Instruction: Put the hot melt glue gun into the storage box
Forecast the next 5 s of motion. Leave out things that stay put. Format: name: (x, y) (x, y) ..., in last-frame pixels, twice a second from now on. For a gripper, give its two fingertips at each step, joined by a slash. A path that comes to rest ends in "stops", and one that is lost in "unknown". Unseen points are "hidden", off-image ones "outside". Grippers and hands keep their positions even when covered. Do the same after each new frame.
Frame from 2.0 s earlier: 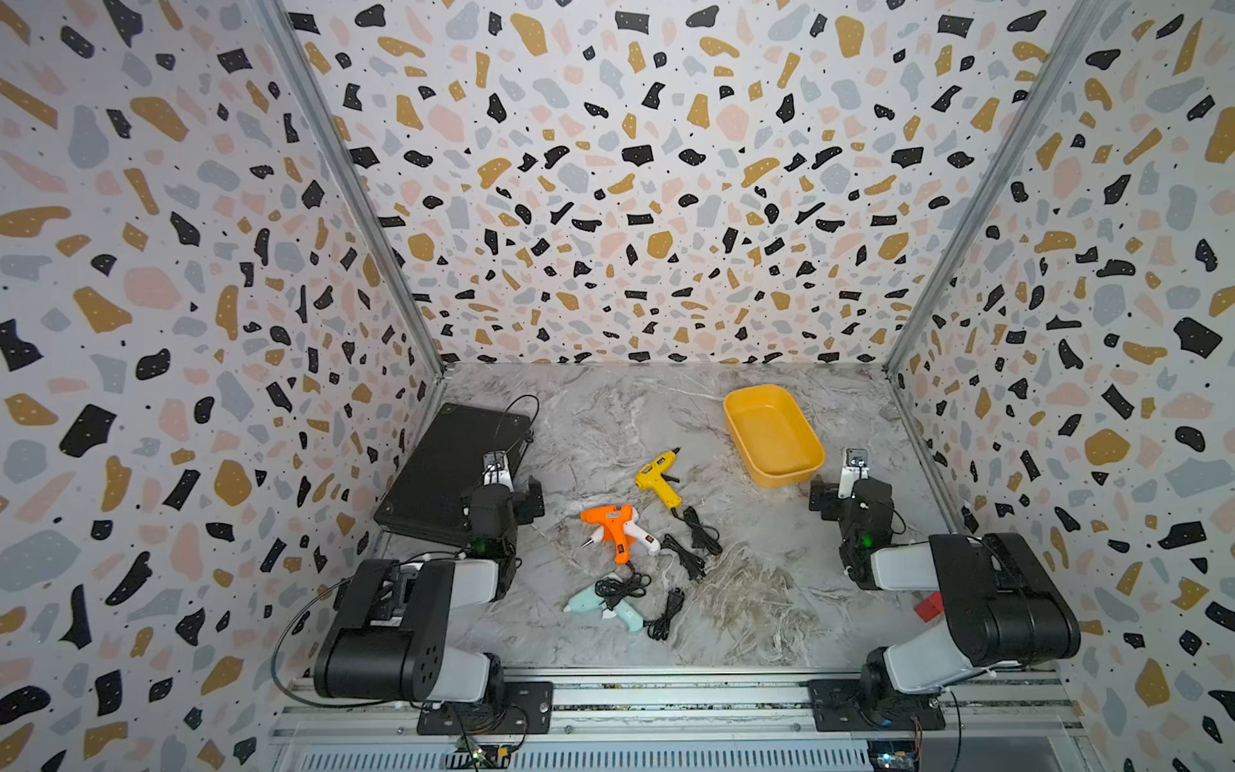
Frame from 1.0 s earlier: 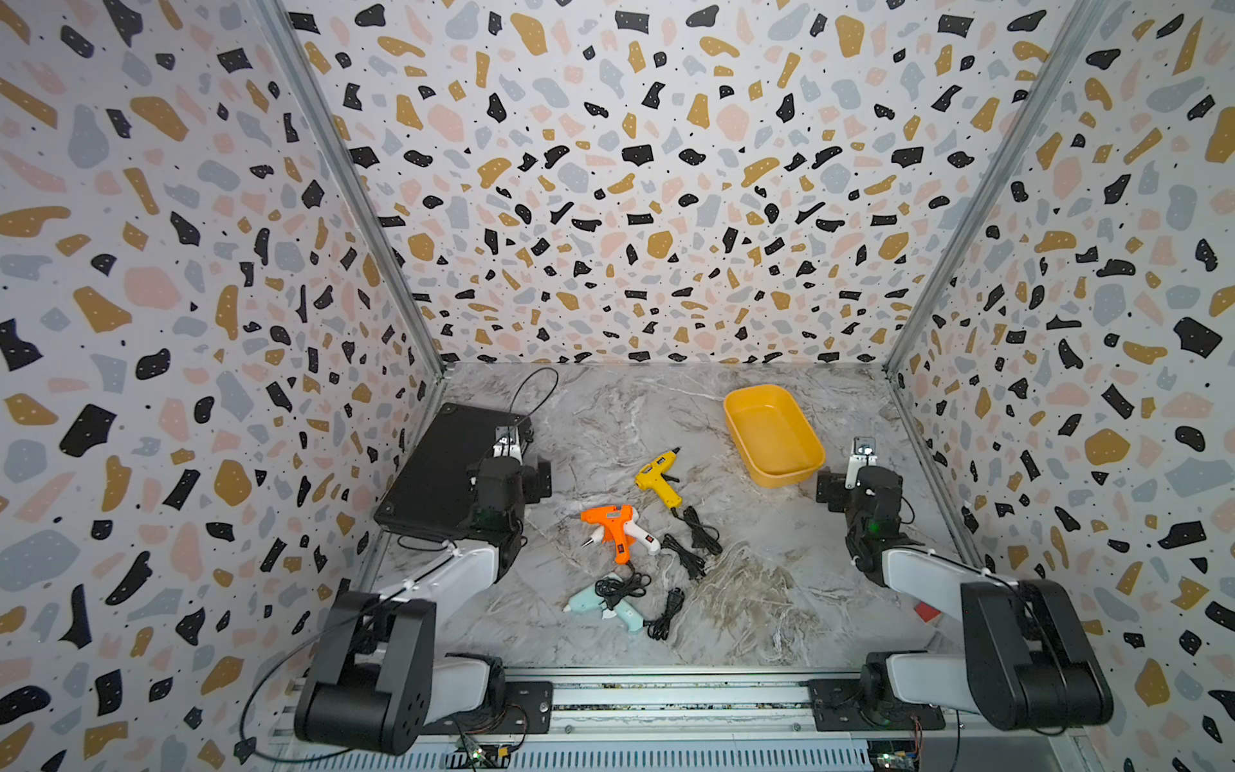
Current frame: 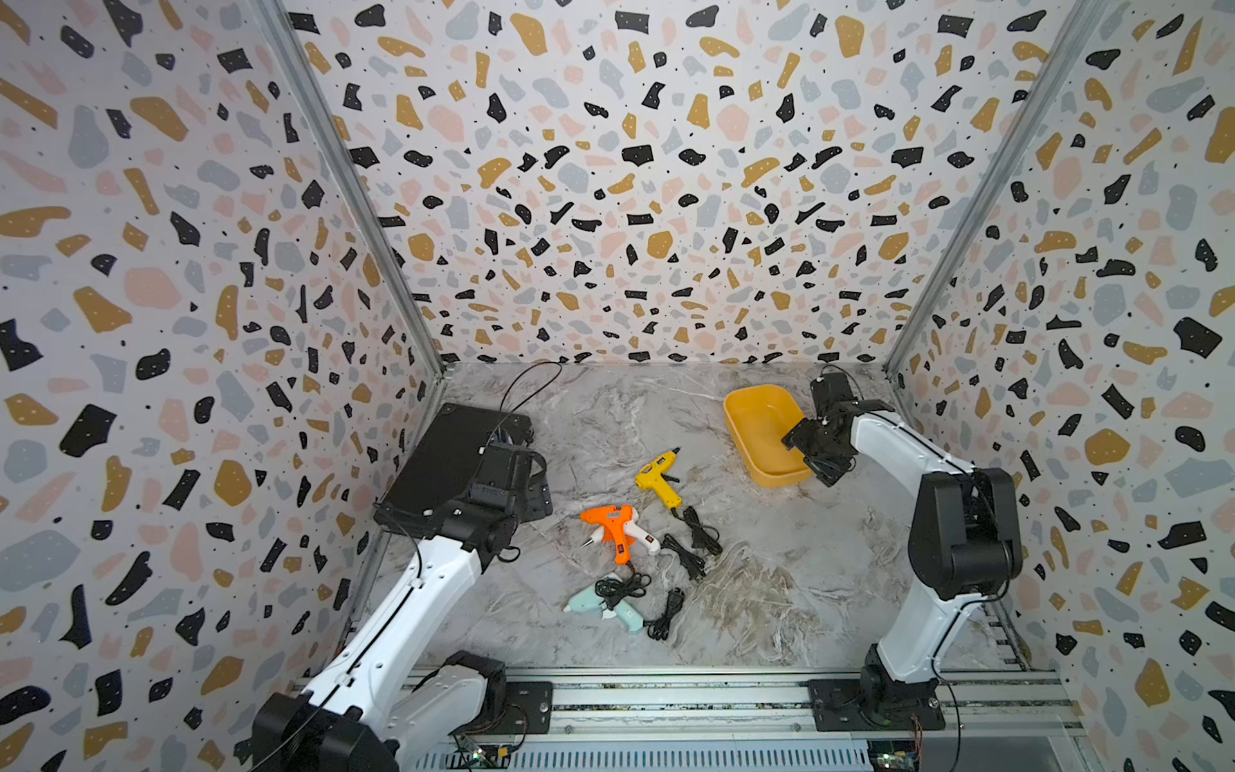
yellow storage box: (774, 434) (747, 417) (745, 448) (753, 470) (761, 492) stops
robot's left gripper: (496, 498)/(539, 489) (503, 494)/(538, 487) (505, 495)/(540, 491) (521, 514)/(556, 513) (542, 524)/(575, 525) (581, 520)/(611, 533) (614, 504)/(637, 532) stops
robot's right gripper: (791, 448)/(818, 475) (793, 449)/(795, 451) (799, 454)/(801, 455) (811, 488)/(816, 487) (813, 454)/(835, 454) (820, 496)/(847, 498) (824, 503)/(851, 505) (821, 507)/(847, 508) stops

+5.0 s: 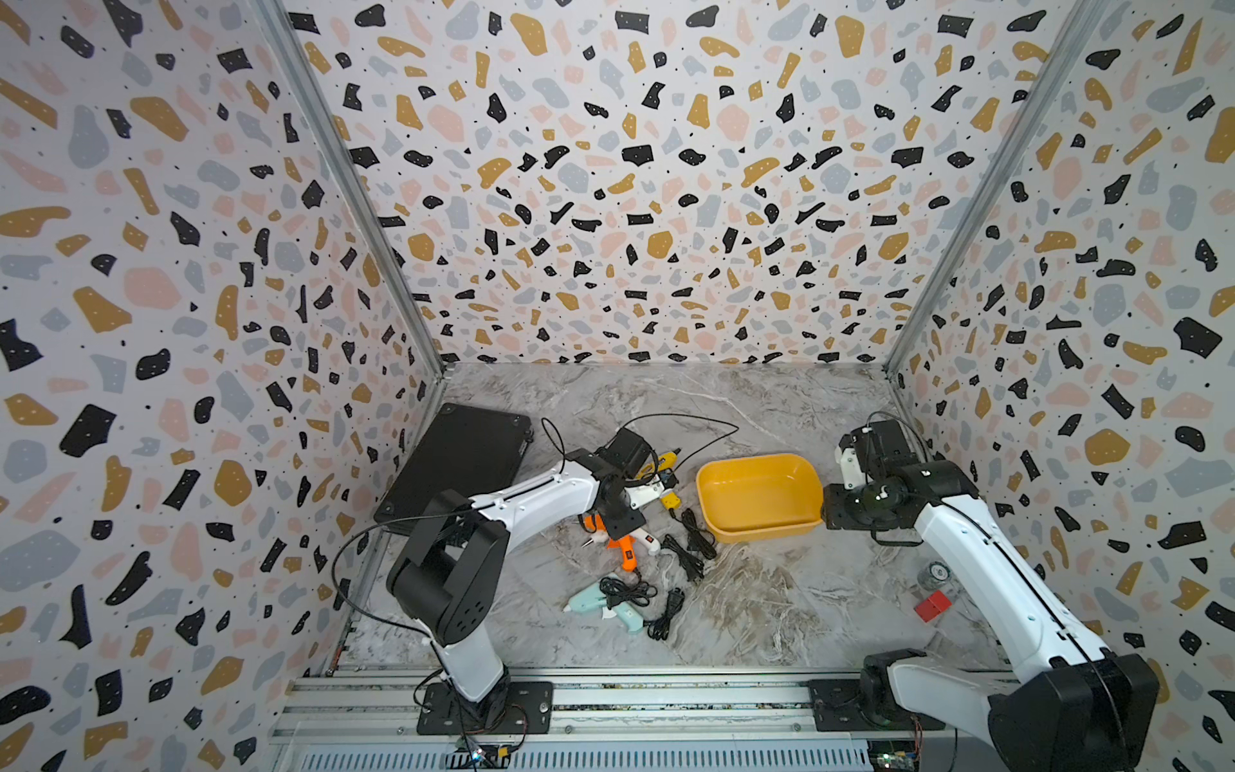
orange glue gun: (614, 529) (614, 529) (609, 522) (633, 479) (693, 469) (733, 457) (737, 481) (736, 490) (731, 500) stops
robot's left gripper: (622, 507)/(633, 531) (631, 512)/(639, 530) (623, 511)/(630, 525) (628, 447)/(645, 451) (674, 461)/(688, 453) (715, 453)/(727, 442) (715, 475)/(728, 467) (715, 485)/(730, 479) (713, 493)/(727, 488) (716, 472)/(739, 466) (693, 422)/(723, 421)

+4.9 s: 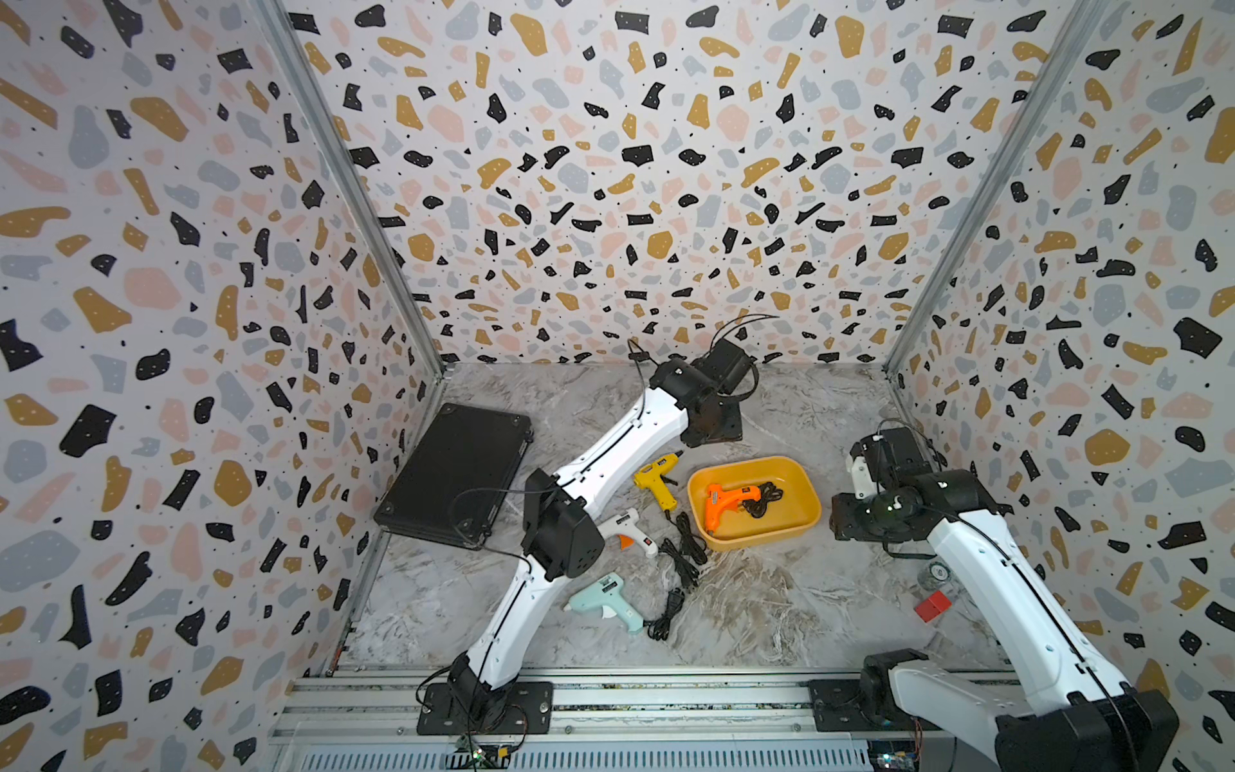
mint green glue gun: (604, 602) (604, 602) (604, 602) (604, 602) (604, 602) (604, 605) (609, 604) (631, 606) (683, 551) (731, 494) (734, 493)
robot's left gripper: (709, 436)/(736, 433) (610, 464)/(643, 472) (588, 541)/(617, 554) (597, 569)/(625, 584) (599, 574)/(623, 590) (606, 579)/(622, 590) (604, 575)/(619, 585) (625, 581)/(641, 588) (670, 527)/(688, 527) (712, 475)/(729, 472) (719, 472)/(735, 469)
robot's right gripper: (831, 524)/(862, 526) (813, 531)/(841, 536) (810, 545)/(838, 552) (811, 554)/(840, 560) (811, 556)/(840, 562) (815, 560)/(844, 565) (815, 561)/(844, 567) (768, 527)/(785, 531) (768, 537)/(784, 540) (815, 529)/(842, 533) (823, 536)/(853, 540)

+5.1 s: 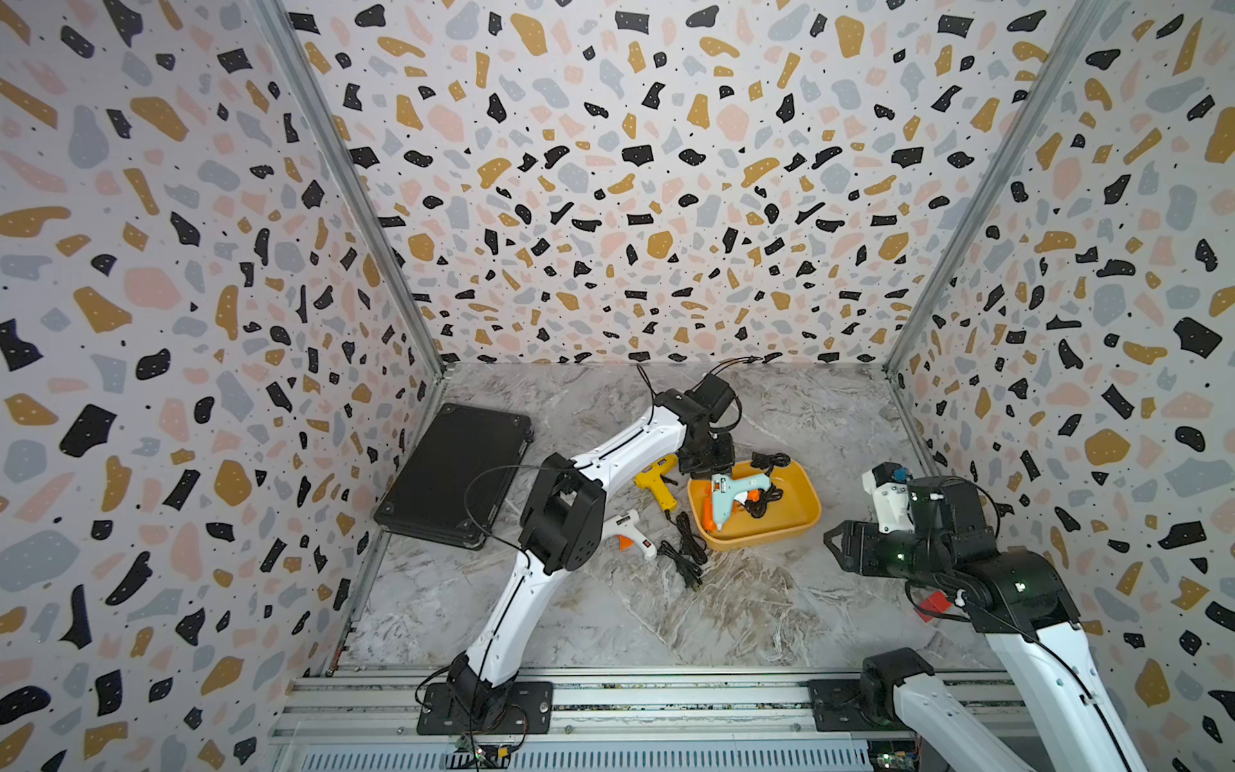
white glue gun: (623, 531) (623, 531) (623, 531) (623, 531) (623, 531) (623, 531) (623, 531) (624, 532) (620, 538) (604, 555) (604, 602)
robot's left gripper: (718, 478)/(733, 475) (717, 493)/(732, 491) (705, 479)/(737, 478) (604, 480)/(644, 480) (533, 546)/(574, 542) (498, 563)/(542, 558) (471, 560)/(521, 554) (456, 562)/(509, 557) (446, 565)/(499, 560) (453, 578)/(502, 577) (547, 599)/(578, 607)
robot's right gripper: (824, 538)/(854, 541) (825, 541)/(857, 543) (824, 541)/(856, 543) (799, 534)/(826, 536) (709, 528)/(736, 518) (648, 528)/(673, 510) (634, 540)/(657, 520) (634, 555)/(655, 537) (647, 557)/(654, 550) (637, 579)/(642, 568) (637, 606)/(639, 593)

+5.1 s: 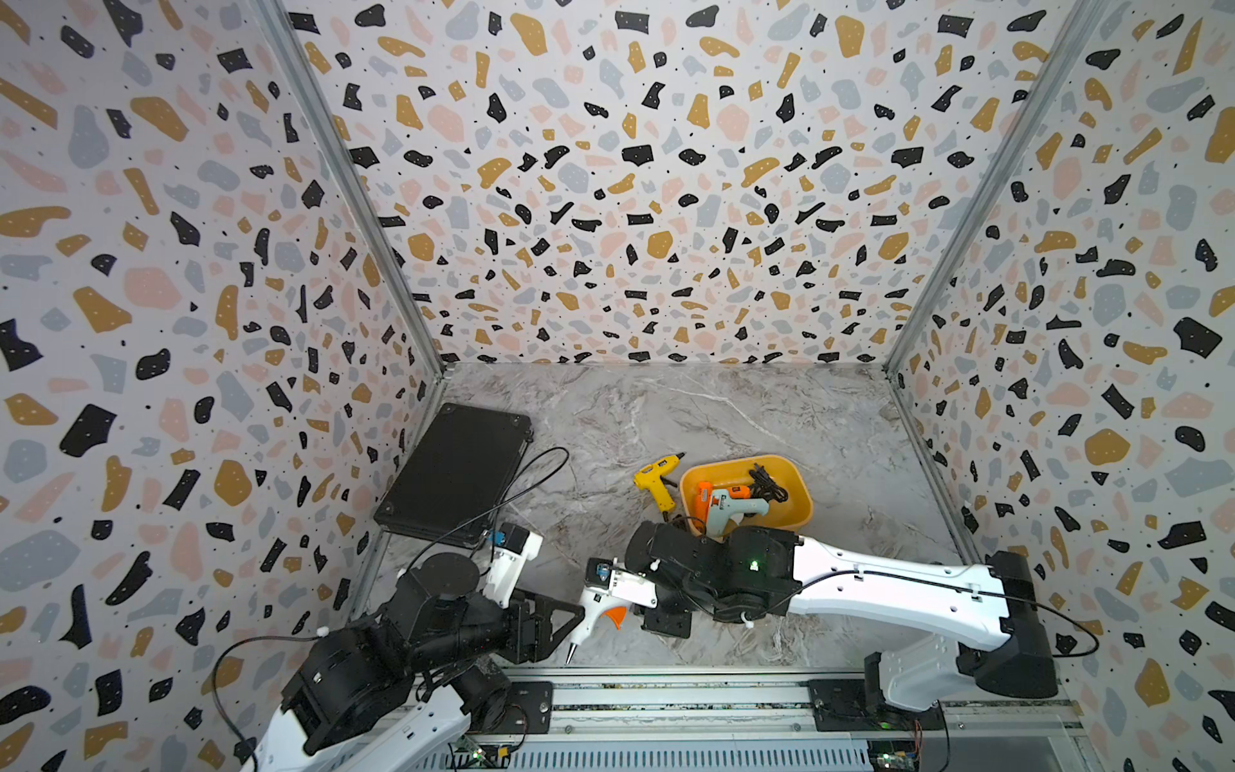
white glue gun: (604, 612) (597, 624) (592, 632) (589, 611) (627, 539) (709, 451) (744, 451) (747, 469) (743, 484) stops
robot's left gripper: (557, 603)/(585, 611) (577, 610)/(597, 617) (583, 616)/(595, 620) (577, 601)/(585, 604) (612, 540)/(622, 540) (704, 442)/(713, 438) (741, 443)/(748, 437) (738, 470)/(744, 463) (734, 480)/(742, 475) stops
robot's right gripper: (634, 608)/(636, 594) (626, 620)/(627, 606) (618, 628)/(619, 613) (624, 605)/(633, 571) (778, 546)/(812, 527) (825, 546)/(864, 535) (847, 545)/(887, 535) stops

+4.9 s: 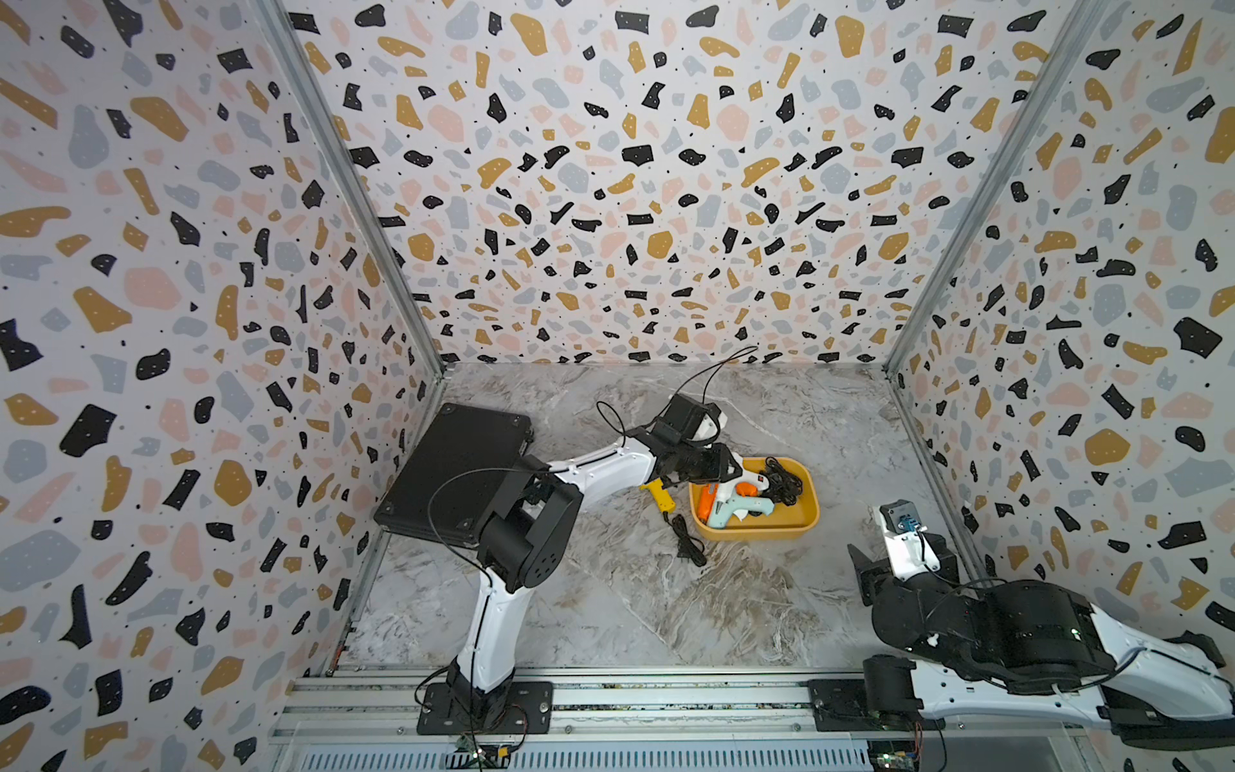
yellow glue gun: (658, 481) (658, 481) (658, 481) (658, 481) (658, 481) (658, 481) (658, 481) (660, 484) (653, 499) (648, 502) (637, 508)
robot's left gripper: (730, 474)/(742, 473) (719, 482)/(737, 485) (700, 440)/(725, 446) (599, 492)/(624, 491) (623, 499)/(651, 493) (634, 498)/(661, 493) (644, 494)/(670, 490) (651, 498)/(665, 496) (640, 522)/(655, 519) (644, 528)/(653, 522) (637, 525)/(639, 516)
robot's right gripper: (849, 547)/(896, 531) (849, 547)/(896, 530) (842, 544)/(890, 523) (794, 561)/(834, 532) (777, 567)/(816, 537) (788, 567)/(828, 539) (791, 566)/(831, 538) (798, 565)/(839, 536) (782, 564)/(822, 535) (698, 579)/(725, 549) (670, 554)/(686, 537)

